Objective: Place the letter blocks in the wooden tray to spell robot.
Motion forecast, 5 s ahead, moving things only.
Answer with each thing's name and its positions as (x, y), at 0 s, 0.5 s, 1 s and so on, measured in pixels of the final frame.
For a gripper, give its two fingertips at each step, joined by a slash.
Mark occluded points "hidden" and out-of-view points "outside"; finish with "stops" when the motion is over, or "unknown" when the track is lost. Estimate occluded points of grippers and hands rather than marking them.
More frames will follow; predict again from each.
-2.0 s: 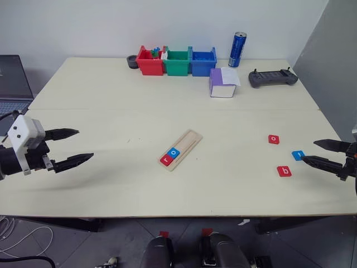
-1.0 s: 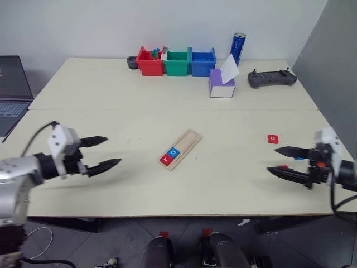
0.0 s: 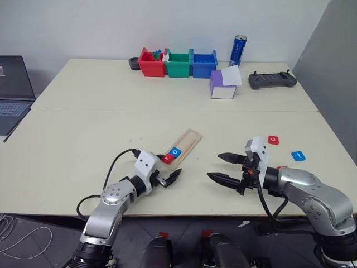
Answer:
wooden tray: (181, 150) (181, 150) (181, 150) (181, 150) (181, 148) (185, 150) (199, 165) (206, 177) stops
red letter r block: (168, 159) (169, 160) (168, 160) (168, 160) (168, 156) (170, 156) (180, 166) (185, 176) stops
blue letter o block: (175, 152) (176, 152) (175, 152) (175, 152) (176, 150) (179, 151) (190, 164) (197, 175) stops
blue letter t block: (298, 156) (299, 156) (298, 156) (298, 156) (299, 157) (302, 158) (303, 159) (303, 160) (304, 160) (302, 158) (301, 158)
left gripper: (165, 156)/(182, 169) (159, 150)/(176, 163) (160, 151)/(177, 164) (163, 154)/(180, 166) (165, 151)/(179, 162) (169, 150)/(180, 164) (182, 158)/(186, 177) (188, 167)/(190, 188) (190, 169)/(191, 191) (174, 165)/(175, 189) (138, 153)/(138, 180)
right gripper: (218, 156)/(207, 174) (219, 157)/(208, 175) (219, 157)/(208, 175) (218, 157)/(206, 175) (217, 157)/(206, 175) (228, 156)/(216, 173) (249, 172)/(238, 192) (253, 177)/(241, 199) (256, 171)/(243, 192) (279, 159)/(263, 173) (311, 148)/(290, 150)

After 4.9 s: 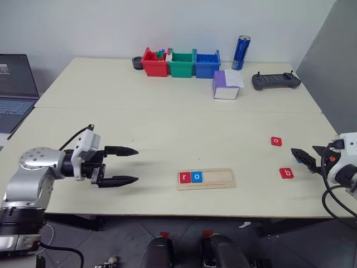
red letter b block: (286, 173) (285, 173) (285, 172) (284, 172) (283, 173) (266, 174) (258, 175) (258, 175) (255, 173) (235, 167) (222, 171)
left gripper: (139, 152)/(139, 179) (134, 156)/(133, 183) (129, 160)/(126, 188) (128, 161)/(125, 190) (128, 160)/(125, 190) (128, 158)/(125, 187) (127, 155)/(125, 184) (126, 155)/(123, 183) (121, 159)/(118, 188) (120, 161)/(117, 190) (122, 162)/(119, 192)
right gripper: (312, 146)/(291, 149) (308, 155)/(287, 157) (304, 164)/(283, 165) (293, 168)/(270, 170) (289, 172)/(274, 173) (272, 173)/(257, 174) (263, 171)/(254, 182) (264, 166)/(263, 186) (254, 166)/(255, 181) (234, 161)/(236, 173) (221, 165)/(223, 177)

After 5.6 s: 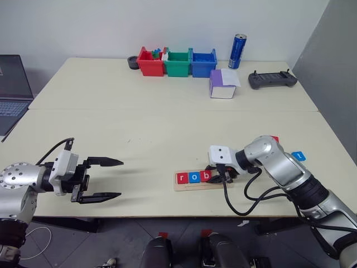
red letter o block: (273, 140) (273, 140) (273, 140) (273, 140) (273, 140) hidden (268, 138) (269, 138) hidden hidden (254, 168)
left gripper: (124, 164)/(122, 194) (124, 163)/(122, 194) (125, 162)/(123, 192) (126, 162)/(123, 192) (125, 162)/(123, 192) (124, 159)/(122, 189) (123, 157)/(122, 186) (124, 157)/(123, 186) (123, 156)/(122, 185) (127, 154)/(125, 182) (129, 155)/(127, 183)
right gripper: (205, 170)/(206, 182) (203, 169)/(205, 181) (202, 170)/(204, 182) (202, 170)/(204, 183) (201, 167)/(203, 185) (245, 123)/(235, 142) (291, 133)/(272, 133) (279, 133)/(259, 133) (273, 137)/(259, 136) (265, 155)/(251, 153) (263, 163)/(247, 165)

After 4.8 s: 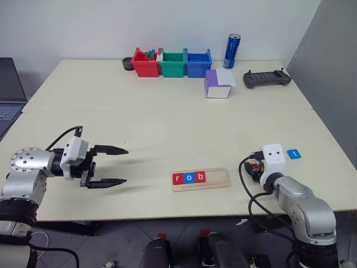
red letter o block: (254, 168) (254, 168) (255, 168) (255, 167) (221, 169) (214, 174) (213, 175) stops
left gripper: (129, 152)/(127, 180) (129, 160)/(126, 190) (128, 168)/(124, 200) (123, 168)/(120, 201) stops
right gripper: (261, 166)/(245, 164) (258, 160)/(252, 174) (253, 157)/(254, 179) (252, 161)/(254, 173) (218, 163)/(221, 176) (211, 168)/(214, 181) (210, 168)/(212, 181) (209, 169)/(211, 181) (208, 169)/(210, 182) stops

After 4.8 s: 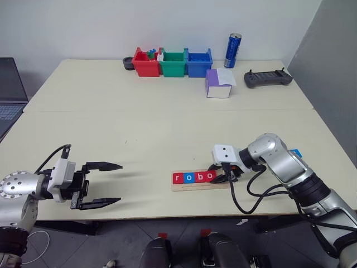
blue letter t block: (295, 154) (295, 154) hidden (295, 154) (295, 155) (298, 156) (300, 157) (301, 158) (297, 157) (281, 160) (256, 168)
left gripper: (123, 167)/(121, 198) (123, 168)/(121, 199) (123, 167)/(121, 198) (123, 167)/(122, 198) (123, 166)/(122, 197) (124, 163)/(122, 194) (124, 161)/(123, 191) (129, 160)/(127, 189) (133, 159)/(130, 188) (136, 157)/(133, 185) (139, 155)/(136, 183)
right gripper: (208, 170)/(210, 182) (207, 165)/(211, 188) (210, 172)/(212, 185) (210, 181)/(209, 185) (217, 172)/(216, 177) (236, 153)/(233, 157) (254, 133)/(250, 137) (286, 141)/(275, 145) (297, 151)/(283, 153) (287, 159)/(275, 159) (263, 166)/(248, 167)

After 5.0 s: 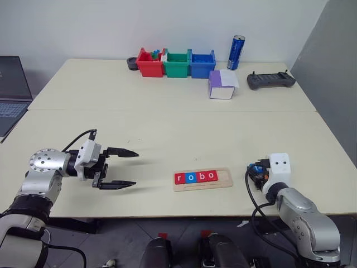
blue letter t block: (256, 168) (256, 168) (256, 168) (252, 168) (234, 170) (225, 174) stops
left gripper: (139, 155)/(136, 183) (136, 157)/(133, 186) (132, 160)/(129, 189) (129, 161)/(126, 190) (128, 162)/(125, 192) (127, 163)/(125, 193) (124, 164)/(123, 194) (125, 163)/(124, 194) (124, 159)/(124, 189) (117, 144)/(122, 171) (113, 146)/(117, 175)
right gripper: (263, 166)/(248, 167) (261, 159)/(251, 170) (258, 154)/(257, 173) (252, 162)/(253, 174) (235, 164)/(236, 176) (225, 168)/(228, 180) (225, 169)/(227, 181) (223, 168)/(225, 181) (231, 161)/(233, 180) (271, 153)/(268, 170) (279, 164)/(278, 182)

